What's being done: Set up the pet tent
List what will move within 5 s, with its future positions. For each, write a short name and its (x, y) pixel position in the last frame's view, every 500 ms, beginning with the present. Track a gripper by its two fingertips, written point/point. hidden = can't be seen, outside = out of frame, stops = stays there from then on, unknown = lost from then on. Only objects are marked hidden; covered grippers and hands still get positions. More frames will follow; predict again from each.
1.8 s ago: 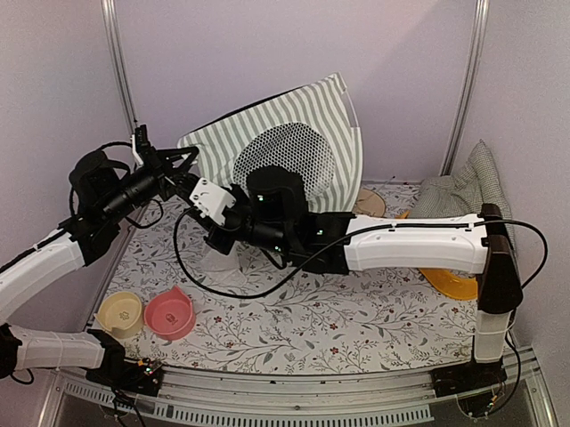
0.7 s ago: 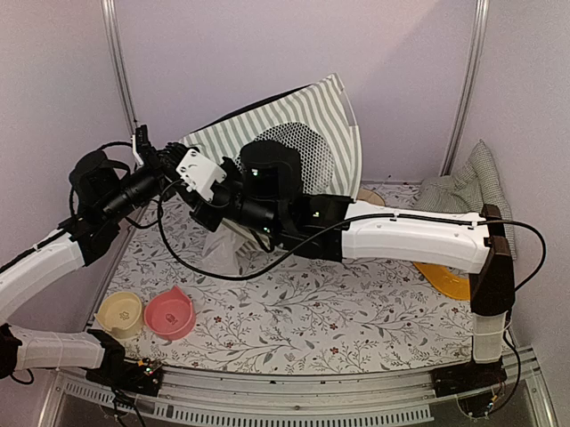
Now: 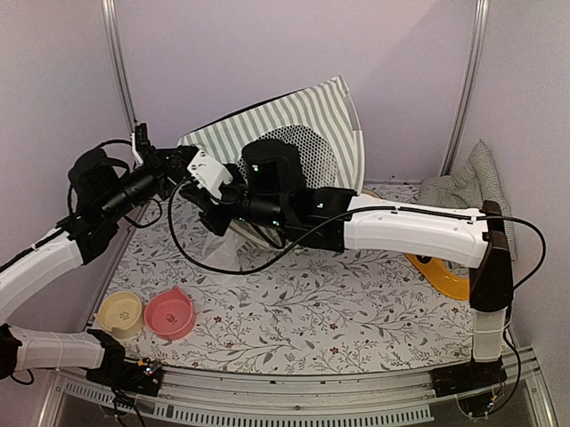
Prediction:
robot's right gripper: (184, 192)/(184, 191) (206, 194)/(206, 194) (205, 185)/(206, 185) (208, 177)/(209, 177) (208, 179)/(208, 178) (209, 183)/(209, 182) (209, 184)/(210, 183) (208, 186)/(208, 186) (207, 187)/(208, 186) (211, 183)/(212, 183) (208, 188)/(208, 188)

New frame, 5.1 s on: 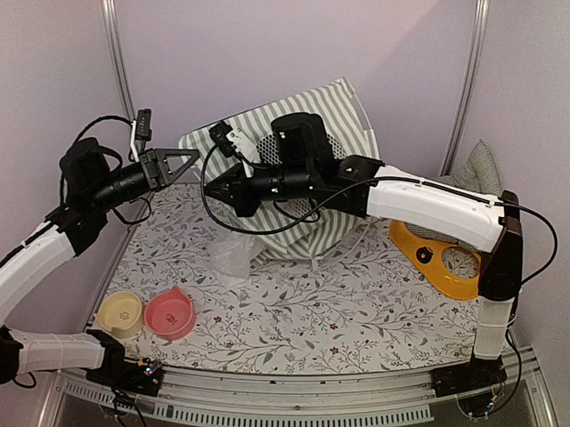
robot's left gripper: (197, 154)/(197, 153) (199, 158)/(199, 158) (197, 158)/(197, 158) (197, 157)/(197, 157) (193, 157)/(194, 157) (192, 165)/(192, 165) (192, 175)/(192, 175) stops
robot's right gripper: (208, 189)/(208, 189) (208, 186)/(208, 186) (207, 183)/(207, 182) (207, 190)/(208, 190) (206, 193)/(206, 192) (205, 200)/(206, 199) (206, 206)/(206, 206) (205, 202)/(205, 202) stops

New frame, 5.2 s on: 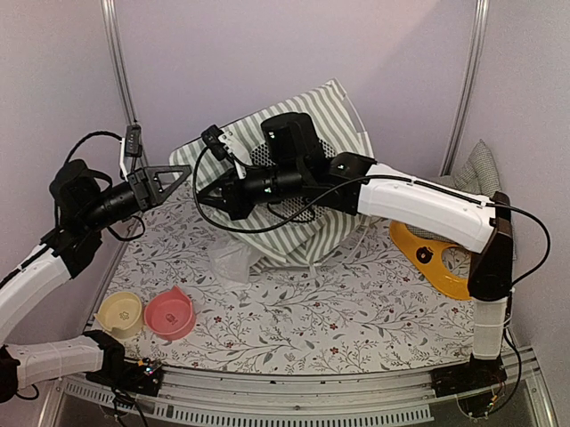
green striped fabric pet tent: (279, 177) (282, 181) (285, 182) (290, 184) (291, 185) (291, 185) (292, 185) (292, 185) (294, 185) (296, 189) (297, 189)
robot's left gripper: (190, 170)/(190, 170) (192, 170)/(193, 170) (189, 166)/(191, 165) (176, 171)/(179, 170) (189, 155)/(193, 152) (197, 163)/(199, 161) (199, 162)/(199, 162) (202, 177)/(202, 177) (194, 178)/(198, 174) (201, 170)/(205, 166) (206, 168)/(207, 166)
robot's right gripper: (200, 196)/(201, 196) (199, 195)/(200, 195) (197, 189)/(197, 188) (202, 170)/(203, 170) (206, 181)/(206, 181) (206, 180)/(206, 179) (206, 179)/(207, 179) (210, 177)/(210, 177) (211, 180)/(211, 179) (213, 190)/(214, 190) (214, 192)/(214, 192)

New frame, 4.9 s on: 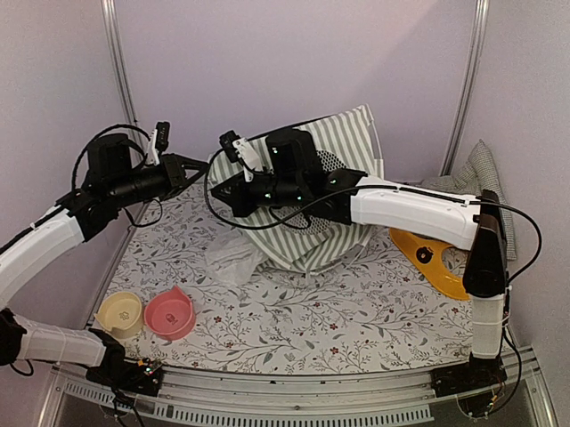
green striped fabric pet tent: (297, 189) (297, 189) (296, 189) (296, 190) (298, 189) (294, 184) (276, 173) (244, 162) (240, 161) (235, 164) (215, 188)
thin white flexible tent pole: hidden hidden hidden hidden hidden hidden hidden (241, 210) (236, 207) (235, 201) (242, 175)
robot's left gripper: (206, 168)/(208, 166) (206, 166)/(206, 166) (203, 173)/(203, 173) (208, 176)/(208, 176) (215, 181)/(217, 179) (219, 181)/(219, 181) (187, 158)/(187, 158) (166, 154)/(166, 154) (163, 152)/(163, 152) (160, 147)/(160, 147) (155, 134)/(156, 130)
robot's right gripper: (214, 192)/(214, 192) (215, 192)/(216, 192) (214, 192)/(214, 192) (215, 191)/(216, 191) (218, 189)/(219, 188) (218, 191)/(218, 191) (233, 206)/(250, 190) (322, 244)/(338, 217) (298, 223)/(306, 206) (291, 228)/(298, 212) (291, 199)/(292, 198)

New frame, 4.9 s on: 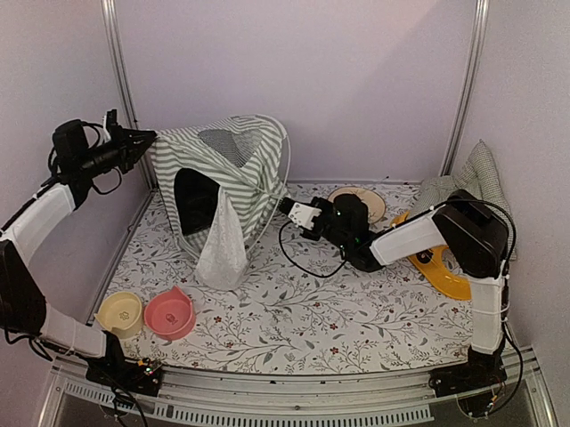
green striped fabric pet tent: (217, 191) (198, 166) (197, 168) (200, 169) (199, 146) (195, 149) (193, 151) (187, 163) (185, 162) (193, 153) (198, 158)
thin white flexible tent pole: (243, 180) (235, 138) (246, 125) (247, 124) (239, 104) (237, 108) (237, 110) (234, 114) (232, 112) (243, 128) (250, 135)
robot's left gripper: (156, 136)/(156, 135) (150, 105)/(157, 84) (158, 105)/(175, 93) (161, 131)/(180, 121) (172, 131)/(184, 134) (238, 140)/(272, 157) (209, 127)/(244, 131) (211, 122)/(243, 128) (217, 130)/(242, 133) (220, 137)/(220, 137) (187, 128)/(188, 128)
robot's right gripper: (293, 205)/(293, 204) (276, 170)/(277, 169) (275, 160)/(276, 159) (280, 151)/(281, 150) (280, 134)/(281, 133) (277, 130)/(278, 130) (274, 134)/(275, 134) (271, 137)/(271, 137) (268, 136)/(269, 135) (265, 139)/(266, 138) (267, 142)/(268, 140)

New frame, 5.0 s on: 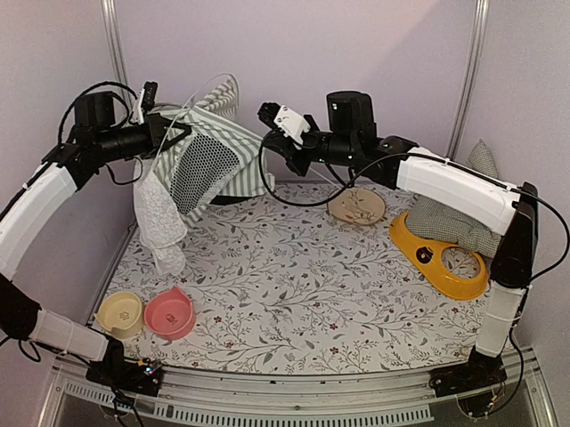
green striped fabric pet tent: (199, 158) (166, 157) (175, 157) (176, 157) (177, 158) (178, 158) (178, 157) (176, 154) (215, 142) (212, 134) (179, 111)
thin white flexible tent pole: (250, 135) (245, 99) (267, 107) (270, 118) (273, 129) (276, 139) (278, 137) (280, 130) (294, 140) (284, 126) (270, 109)
robot's left gripper: (186, 128)/(187, 128) (161, 104)/(161, 104) (163, 106)/(163, 106) (168, 113)/(168, 113) (170, 115)/(170, 115) (170, 114)/(170, 114) (170, 112)/(170, 112) (174, 110)/(174, 110) (197, 117)/(200, 116) (179, 96)/(200, 95) (124, 64)/(155, 56)
robot's right gripper: (267, 144)/(268, 142) (307, 157)/(315, 143) (355, 172)/(369, 148) (384, 187)/(400, 164) (382, 214)/(393, 192) (389, 225)/(397, 209) (392, 229)/(398, 219) (382, 223)/(382, 223) (366, 247)/(366, 247) (336, 252)/(336, 251) (325, 242)/(326, 241)

